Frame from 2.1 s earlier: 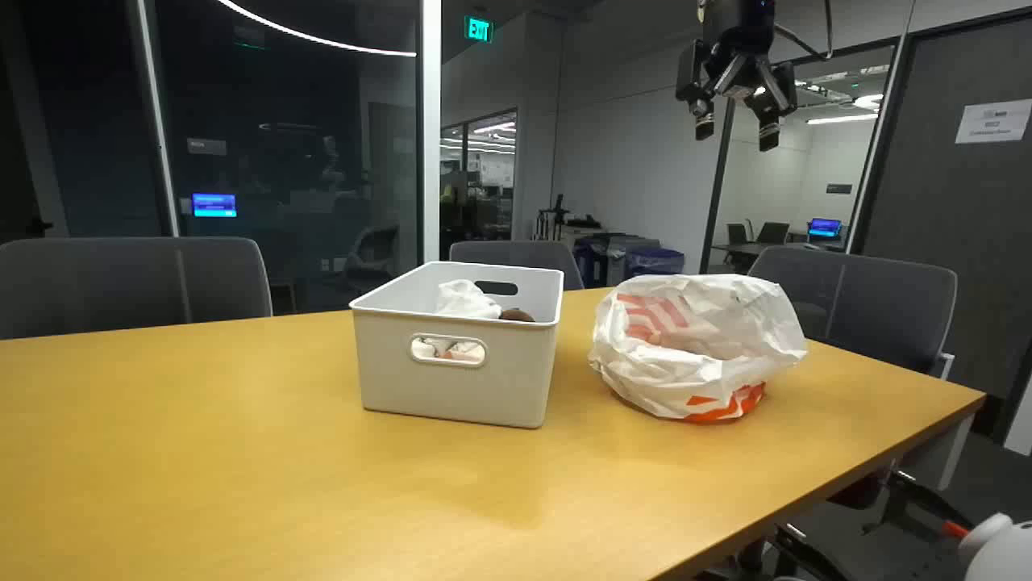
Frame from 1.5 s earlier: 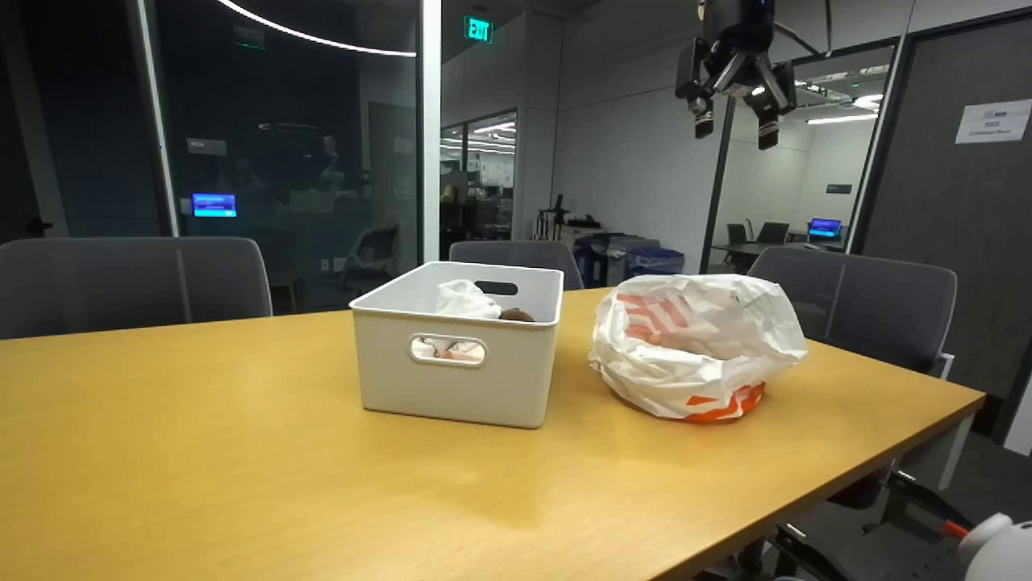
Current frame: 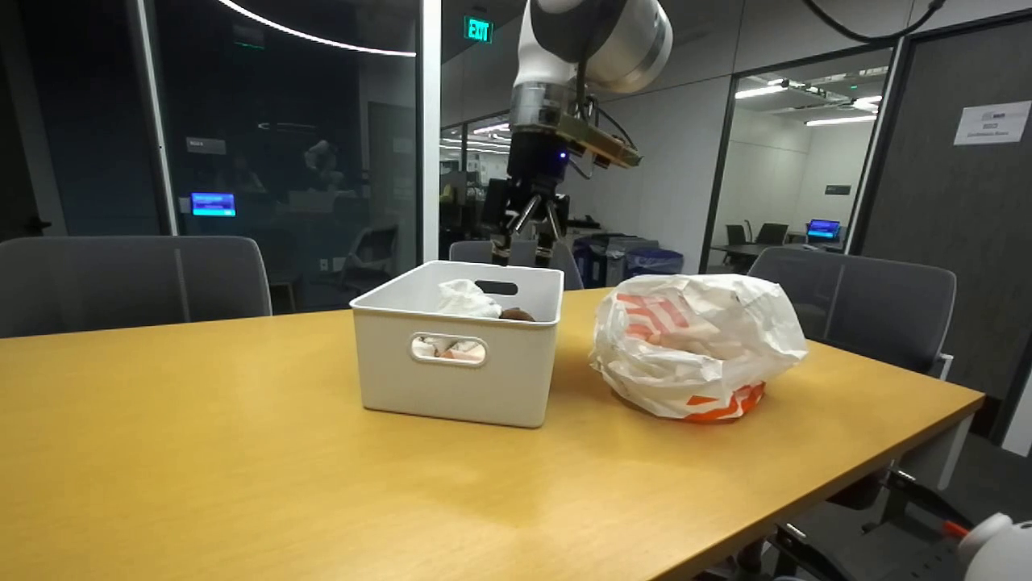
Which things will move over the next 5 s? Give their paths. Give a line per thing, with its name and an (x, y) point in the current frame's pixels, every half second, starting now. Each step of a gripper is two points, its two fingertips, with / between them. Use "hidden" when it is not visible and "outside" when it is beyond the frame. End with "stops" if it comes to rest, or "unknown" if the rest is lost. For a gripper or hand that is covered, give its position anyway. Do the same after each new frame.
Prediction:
white towel: (463, 315) (463, 315) (463, 315) (463, 315) (463, 315) (462, 312) (466, 275) (473, 220) (480, 165) (560, 120) (618, 157)
gripper: (541, 267)/(502, 267) (517, 291)/(479, 295) (476, 296)/(444, 309) (475, 282)/(443, 293) (464, 308)/(434, 317) (438, 310)/(428, 313) (434, 302)/(432, 302) (448, 186)/(446, 187) (490, 56)/(488, 57) outside (623, 6)/(619, 5)

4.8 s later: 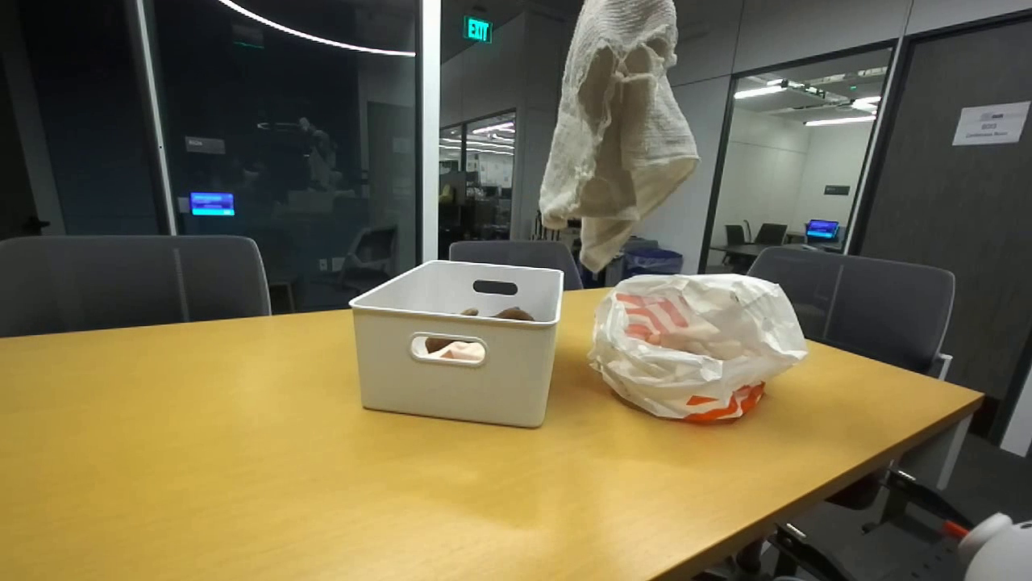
white towel: (618, 126) (618, 205) (619, 289) (620, 371) (613, 415) (610, 445) (610, 449) (588, 457) (580, 470) stops
gripper: outside (639, 64)/(635, 64) (677, 127)/(674, 126) (638, 225)/(635, 224) (647, 328)/(644, 328) (699, 366)/(696, 368) (664, 367)/(662, 367) (600, 362)/(596, 360) (584, 404)/(570, 398) (585, 403)/(564, 394) (620, 436)/(575, 429)

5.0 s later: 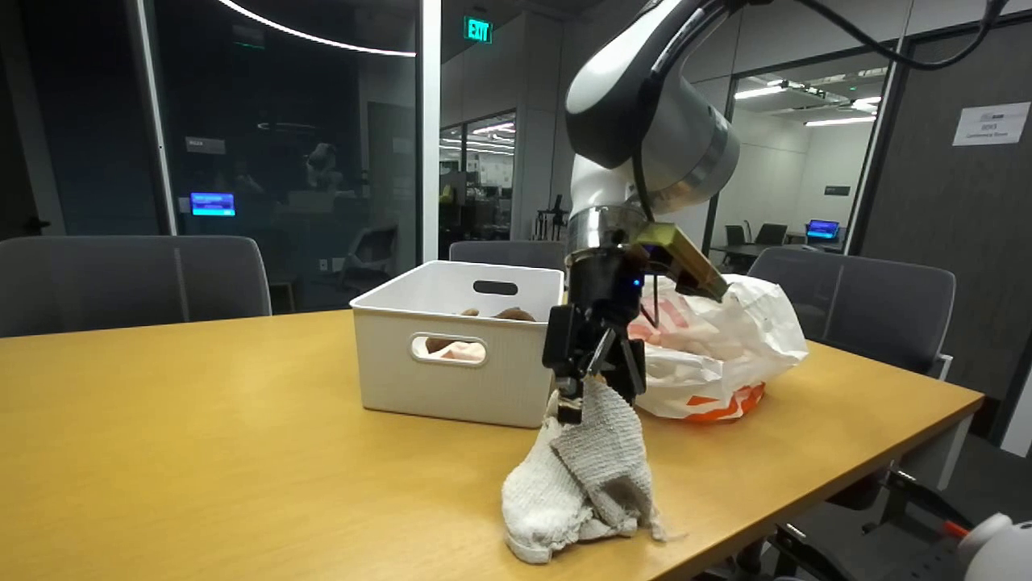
white towel: (580, 478) (580, 494) (575, 494) (591, 472) (609, 447) (642, 411) (648, 314) (671, 253) (713, 271) (736, 313) (732, 330)
gripper: (620, 436)/(575, 429) (576, 495)/(527, 494) (566, 529)/(528, 555) (545, 528)/(528, 543) (580, 491)/(580, 491) (628, 433)/(627, 433) (608, 307)/(607, 307) (647, 233)/(646, 232) (690, 269)/(688, 269) (718, 322)/(716, 322) (708, 333)/(706, 334)

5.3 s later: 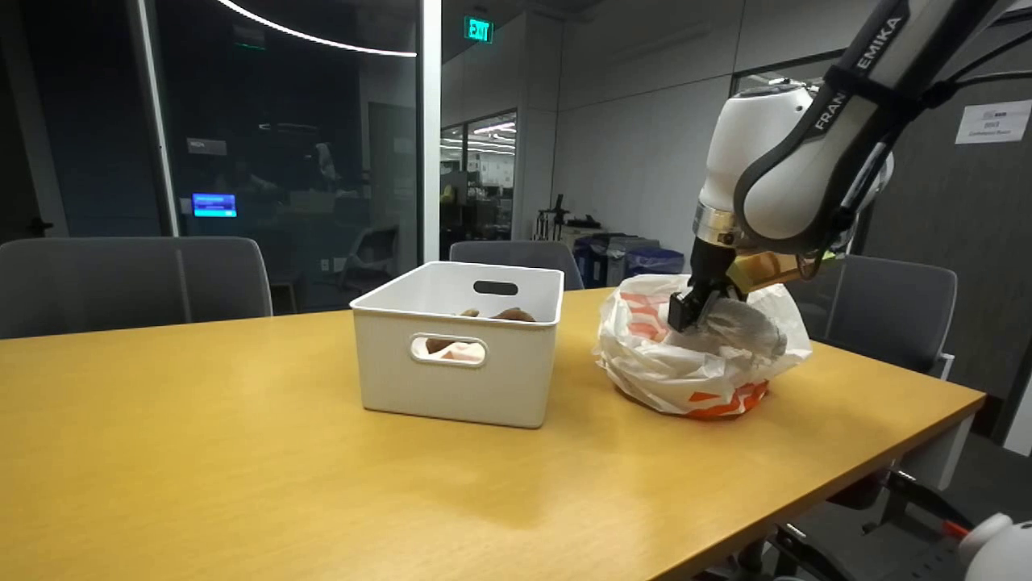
white towel: (724, 332) (710, 340) (700, 349) (689, 351) stops
gripper: (699, 336)/(697, 336) (681, 340)/(680, 341) (681, 345)/(674, 350) (678, 337)/(652, 357) (676, 315)/(643, 343) (673, 294)/(636, 321) (628, 296)/(588, 313) (554, 297)/(511, 301) (543, 312)/(500, 312) (531, 279)/(490, 278) (527, 297)/(492, 302)

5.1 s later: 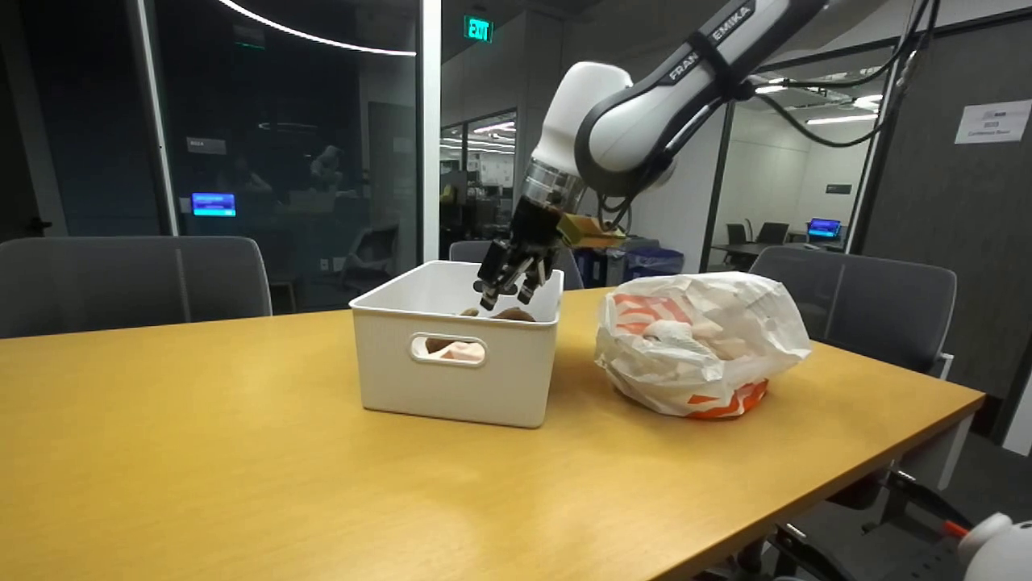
brown plush toy: (484, 332) (484, 332) (484, 332) (484, 333) (485, 331) (476, 301) (477, 231) (549, 140) (629, 179) (697, 230) (715, 293)
gripper: (520, 302)/(487, 309) (484, 315)/(456, 332) (485, 300)/(462, 321) (497, 325)/(479, 348) (484, 330)/(477, 340) (465, 305)/(462, 309) (458, 221)/(455, 225) (540, 133)/(535, 138) (643, 156)/(637, 162) (681, 216)/(674, 220) (707, 292)/(700, 295)

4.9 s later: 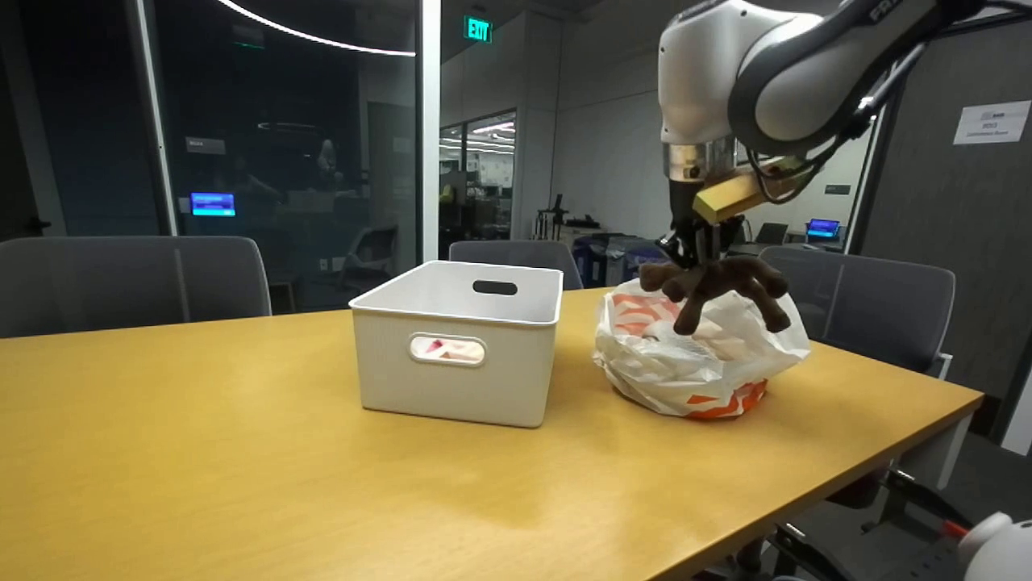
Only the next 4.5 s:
brown plush toy: (718, 287) (707, 308) (691, 321) (674, 333) stops
gripper: (702, 278)/(695, 281) (696, 300)/(690, 303) (674, 338)/(668, 341) (672, 326)/(650, 335) (669, 273)/(631, 292) (590, 223)/(549, 234) (512, 301)/(470, 303) (483, 335)/(446, 340) (491, 327)/(459, 337) (491, 312)/(455, 314)

